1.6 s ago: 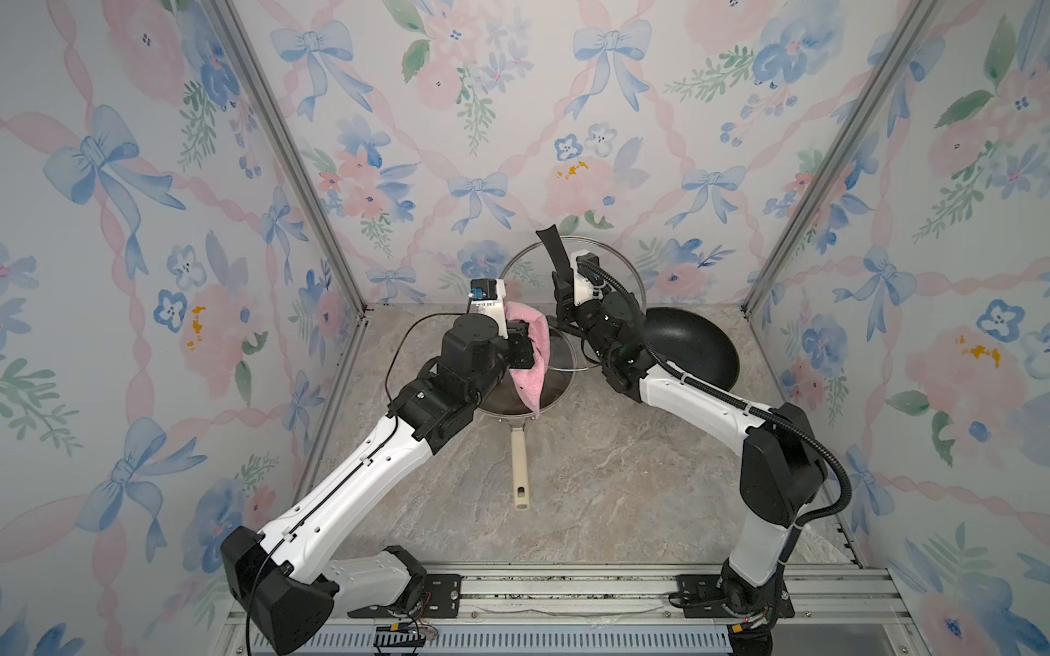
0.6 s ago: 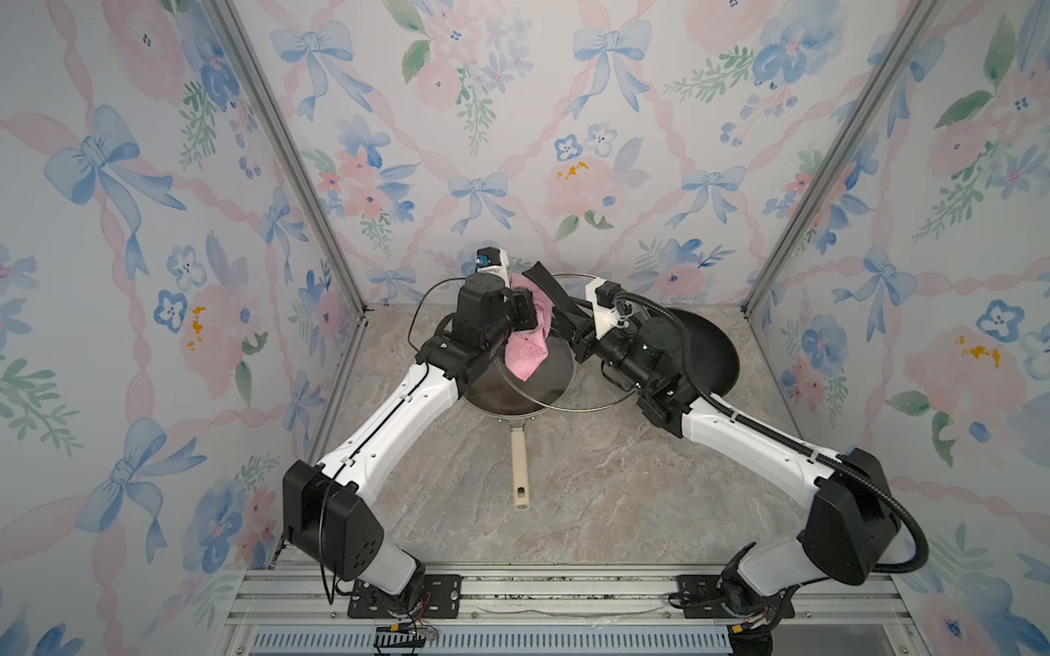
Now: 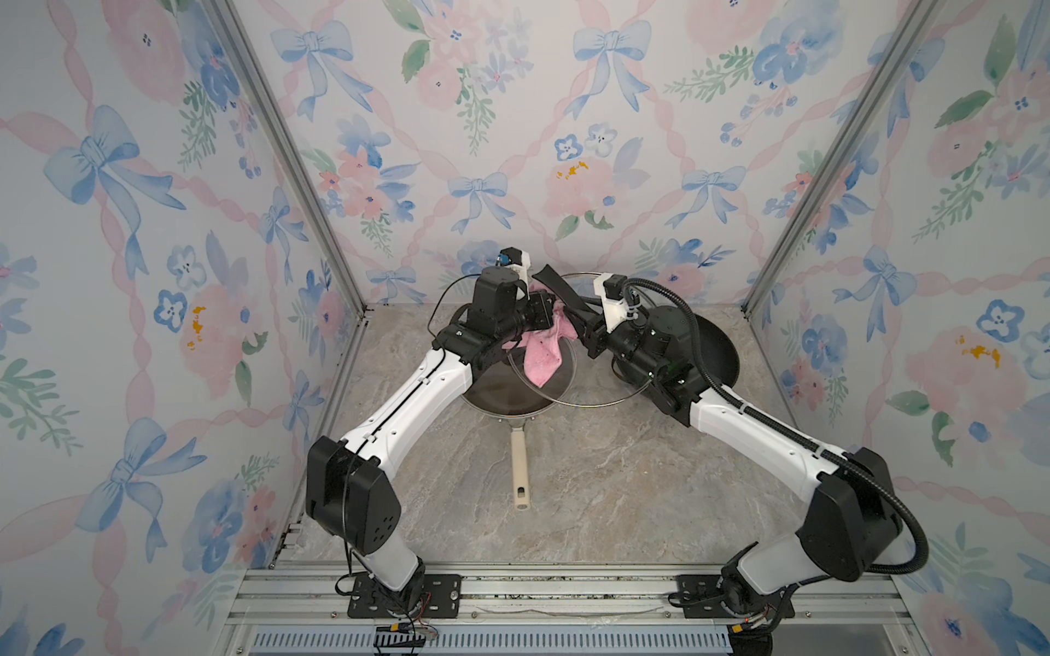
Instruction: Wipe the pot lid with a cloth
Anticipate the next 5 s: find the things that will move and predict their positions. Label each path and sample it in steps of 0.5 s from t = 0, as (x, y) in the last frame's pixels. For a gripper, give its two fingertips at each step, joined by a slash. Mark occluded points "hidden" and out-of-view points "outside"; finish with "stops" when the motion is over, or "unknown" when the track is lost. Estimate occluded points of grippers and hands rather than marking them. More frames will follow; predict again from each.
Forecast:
pink cloth: (546, 338) (549, 291) (548, 262) (532, 299) (529, 328) (565, 322) (590, 341) (602, 355) (598, 361) (580, 389) (570, 399)
glass lid with black handle: (581, 339) (583, 352) (589, 360) (603, 347) (610, 336) (610, 337) (618, 320) (639, 307) (672, 319) (670, 371) (671, 394)
robot's left gripper: (551, 300)/(553, 299) (511, 284)/(514, 283) (589, 237)/(592, 237) (556, 304)/(559, 304) (545, 292)/(548, 292) (567, 312)/(570, 312) (610, 333)/(613, 334) (600, 356)/(603, 357) (583, 363)/(586, 364) (585, 393)/(588, 393) (561, 383)/(564, 383)
robot's right gripper: (564, 307)/(575, 298) (583, 324)/(594, 311) (547, 351)/(553, 335) (555, 363)/(562, 348) (590, 292)/(605, 286) (612, 299)/(625, 306) (637, 290)/(646, 301) (634, 266)/(645, 272) (698, 298)/(715, 301) (718, 323)/(736, 324) (643, 397)/(658, 394)

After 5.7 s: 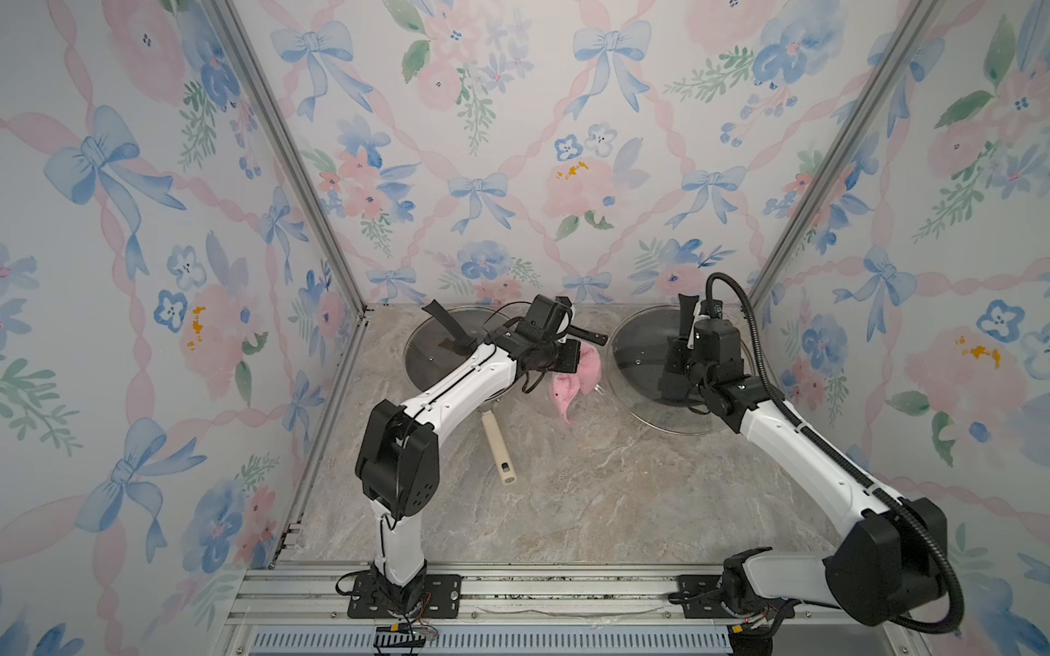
pink cloth: (574, 379) (556, 360) (548, 357) (546, 356) (546, 358) (546, 359) (545, 360) (558, 380) (575, 425) (581, 454) (593, 436)
robot's left gripper: (573, 357)/(576, 357) (557, 336)/(561, 337) (547, 333)/(550, 333) (545, 332)/(549, 332) (546, 335)/(549, 335) (546, 335)/(549, 335) (546, 335)/(549, 335) (557, 354)/(560, 355) (585, 420)/(588, 421) (584, 440)/(599, 450) (590, 397)/(617, 417)
robot's right gripper: (675, 340)/(690, 342) (679, 334)/(692, 337) (670, 329)/(683, 331) (670, 327)/(682, 329) (671, 326)/(683, 327) (670, 330)/(682, 331) (669, 328)/(682, 330) (678, 290)/(716, 300) (674, 325)/(718, 334) (683, 333)/(727, 345) (690, 332)/(735, 346)

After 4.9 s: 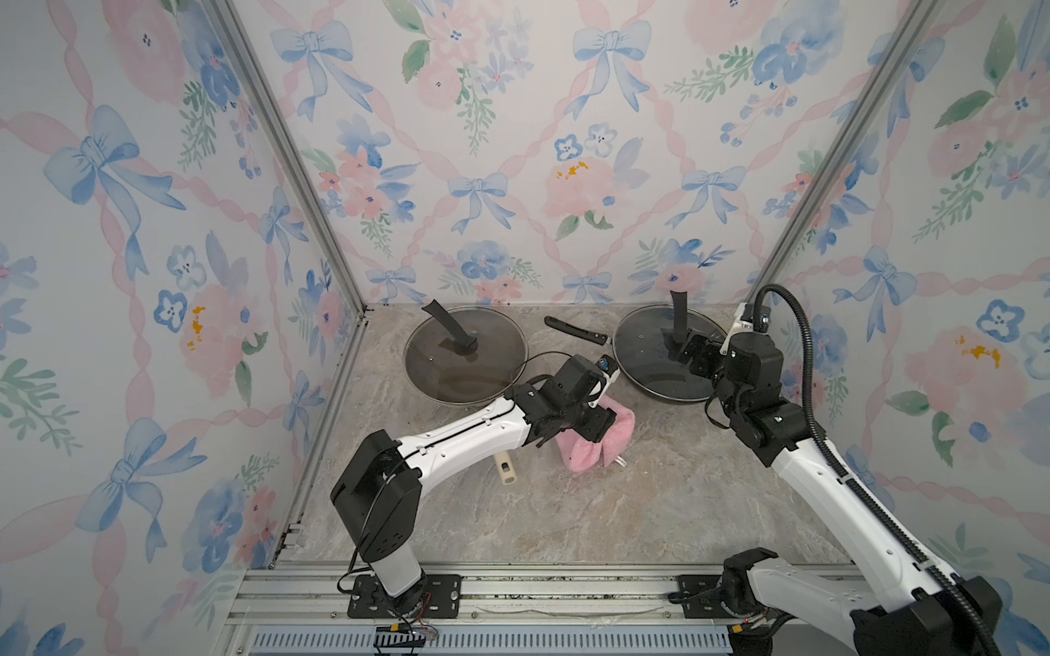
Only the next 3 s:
robot's left gripper: (589, 403)/(613, 421) (562, 374)/(599, 396) (415, 369)/(462, 367) (380, 424)/(421, 412) (404, 406)/(443, 403) stops
robot's right gripper: (690, 331)/(735, 345) (702, 337)/(748, 353) (741, 370)/(789, 393) (735, 424)/(783, 442) (696, 409)/(740, 415) (676, 404)/(716, 406) (675, 403)/(714, 404)

